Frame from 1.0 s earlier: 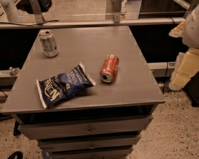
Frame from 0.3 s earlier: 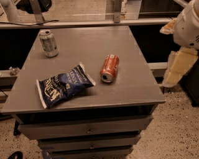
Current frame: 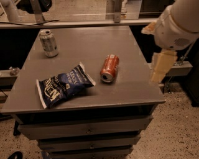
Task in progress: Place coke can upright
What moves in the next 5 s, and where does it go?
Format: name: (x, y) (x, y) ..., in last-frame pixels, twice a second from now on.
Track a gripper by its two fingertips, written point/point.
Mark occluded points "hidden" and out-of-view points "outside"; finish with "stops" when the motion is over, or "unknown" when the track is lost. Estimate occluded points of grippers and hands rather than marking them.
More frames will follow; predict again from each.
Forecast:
red coke can: (110, 68) (110, 68) (110, 68) (110, 68) (110, 68) (110, 68) (110, 68) (110, 69) (112, 69) (113, 65) (113, 57)
robot gripper: (142, 31)/(154, 83) (119, 34)/(139, 81) (106, 38)/(132, 78) (97, 43)/(128, 76) (89, 47)/(125, 74) (90, 53)/(126, 75) (93, 57)/(126, 74) (102, 62)/(120, 71) (105, 63)/(121, 70) (107, 59)/(123, 67) (111, 51)/(124, 62)

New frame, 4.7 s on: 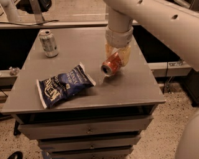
red coke can: (113, 63) (114, 53) (116, 50) (117, 51) (116, 53) (116, 53) (117, 57) (118, 61) (119, 61) (120, 61) (121, 59)
robot gripper: (108, 58)/(124, 66) (113, 48)/(124, 60) (118, 46)/(124, 60) (120, 48)/(122, 63) (119, 52)/(118, 65) (119, 52)/(116, 65) (120, 56)/(116, 69) (120, 60)/(116, 73) (121, 61)/(116, 73) (121, 61)/(116, 73) (123, 59)/(116, 73)

